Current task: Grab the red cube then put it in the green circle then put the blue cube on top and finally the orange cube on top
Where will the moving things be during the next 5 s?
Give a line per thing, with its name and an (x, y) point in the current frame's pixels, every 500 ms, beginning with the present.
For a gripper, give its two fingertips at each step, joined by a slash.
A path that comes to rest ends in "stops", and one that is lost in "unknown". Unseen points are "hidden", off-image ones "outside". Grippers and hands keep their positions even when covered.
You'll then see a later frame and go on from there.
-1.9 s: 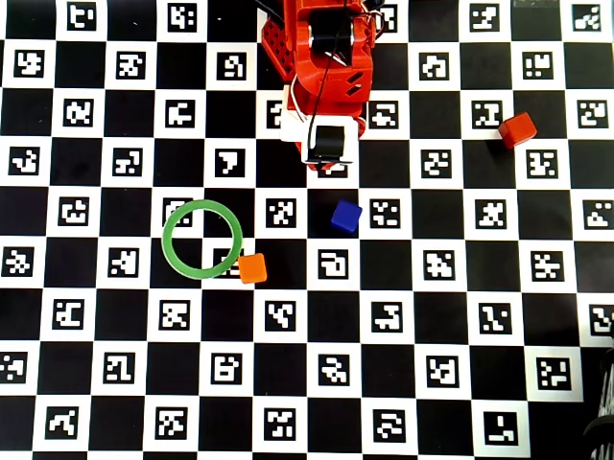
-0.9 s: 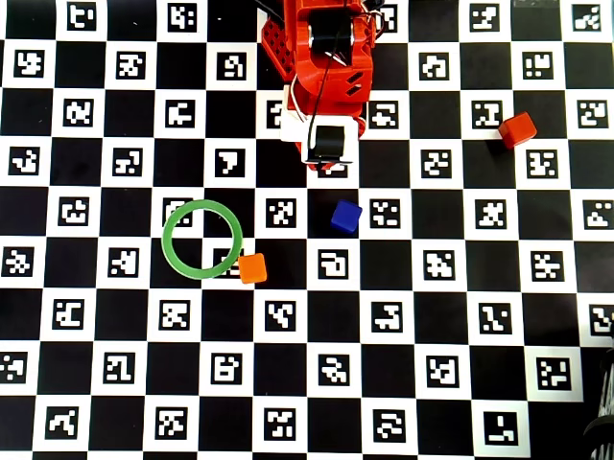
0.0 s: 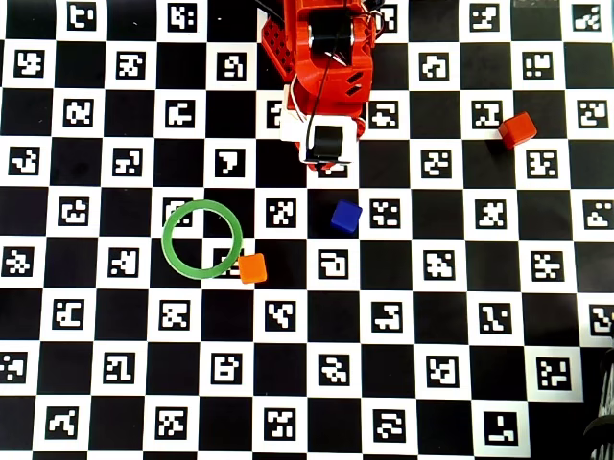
red robot gripper: (323, 170)/(317, 169) (342, 165)/(333, 162) (383, 171)/(373, 152) (449, 194)/(443, 138) (488, 204)/(485, 129) (505, 193)/(500, 119) (523, 181)/(515, 109) (515, 181)/(510, 107) (518, 188)/(512, 112) (530, 190)/(513, 113) (543, 189)/(512, 114)

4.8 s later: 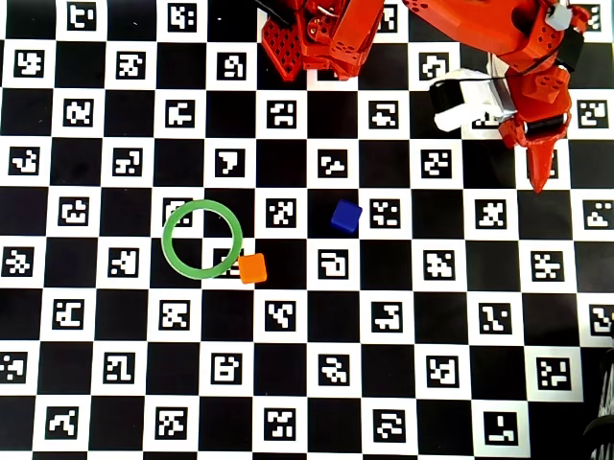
red cube: (517, 130) (517, 130) (517, 131) (517, 137) (513, 155) hidden hidden hidden hidden hidden hidden
red robot gripper: (537, 192)/(513, 114) (552, 184)/(511, 115) (536, 168)/(511, 115) (524, 151)/(510, 123) (488, 183)/(474, 154) (325, 234)/(321, 204) (205, 229)/(207, 199) (195, 238)/(197, 209) (198, 256)/(200, 227) stops

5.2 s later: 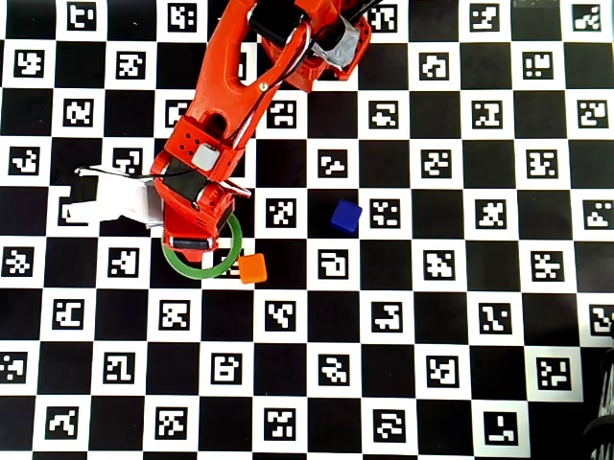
red robot gripper: (199, 254)/(201, 225) (197, 259)/(201, 225) (191, 272)/(198, 225) (182, 281)/(192, 220) (211, 255)/(219, 196) (308, 248)/(313, 192) (342, 258)/(349, 199) (334, 261)/(342, 201) (337, 261)/(348, 202) (335, 261)/(351, 202) (331, 259)/(351, 202)

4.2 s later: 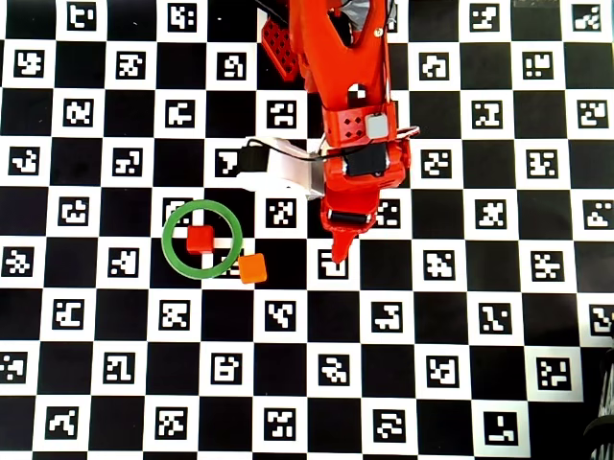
red robot gripper: (338, 262)/(350, 202) (333, 260)/(351, 202) (329, 259)/(352, 202) (325, 254)/(348, 204) (323, 243)/(339, 207) (300, 236)/(309, 208) (246, 234)/(250, 204) (211, 244)/(212, 214) (200, 253)/(201, 223) stops

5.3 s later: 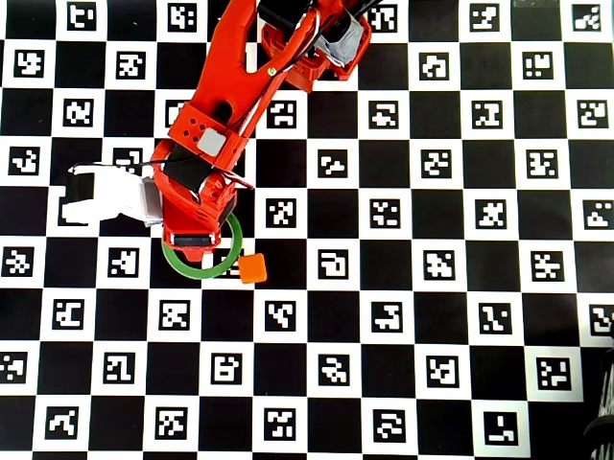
red robot gripper: (198, 250)/(200, 220) (193, 269)/(198, 219) (198, 282)/(206, 217) (226, 294)/(236, 223) (250, 312)/(257, 236) (248, 321)/(254, 246) (252, 327)/(252, 250) (256, 319)/(252, 251) (257, 304)/(251, 251) (251, 281)/(248, 252) (229, 270)/(229, 240)

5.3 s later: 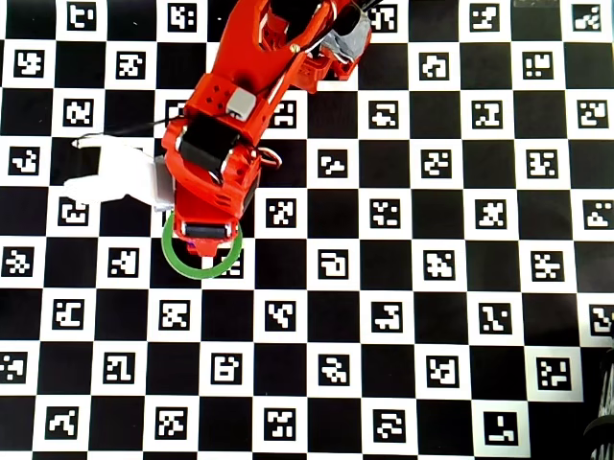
red robot gripper: (209, 248)/(209, 218) (205, 244)/(204, 214) (200, 243)/(200, 213) (199, 245)/(199, 215) (200, 251)/(200, 214) (204, 273)/(207, 210) (246, 264)/(248, 208) (335, 223)/(316, 212) (319, 180)/(310, 180) (314, 173)/(306, 173) (308, 167)/(302, 166)

